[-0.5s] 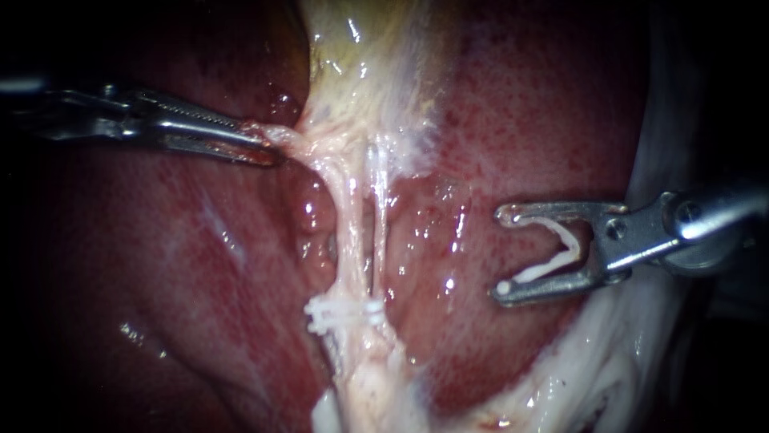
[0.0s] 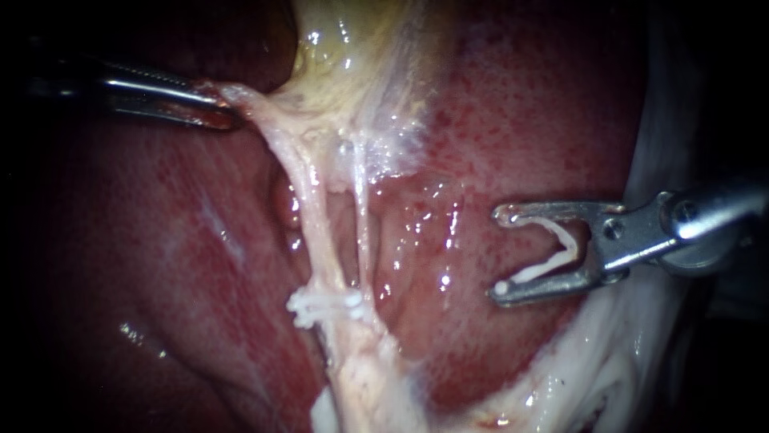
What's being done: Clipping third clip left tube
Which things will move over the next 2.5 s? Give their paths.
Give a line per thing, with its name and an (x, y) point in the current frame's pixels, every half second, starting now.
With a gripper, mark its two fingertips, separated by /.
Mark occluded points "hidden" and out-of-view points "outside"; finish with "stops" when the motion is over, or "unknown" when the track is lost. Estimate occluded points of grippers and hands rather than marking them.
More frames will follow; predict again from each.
white surgical clip: (542, 254) (452, 259) (374, 250) (363, 255) (334, 262) (303, 267)
right gripper: (494, 214)/(491, 293) (408, 225)/(396, 300) (335, 227)/(320, 284) (328, 235)/(312, 288) (298, 241)/(285, 294) (261, 244)/(252, 301)

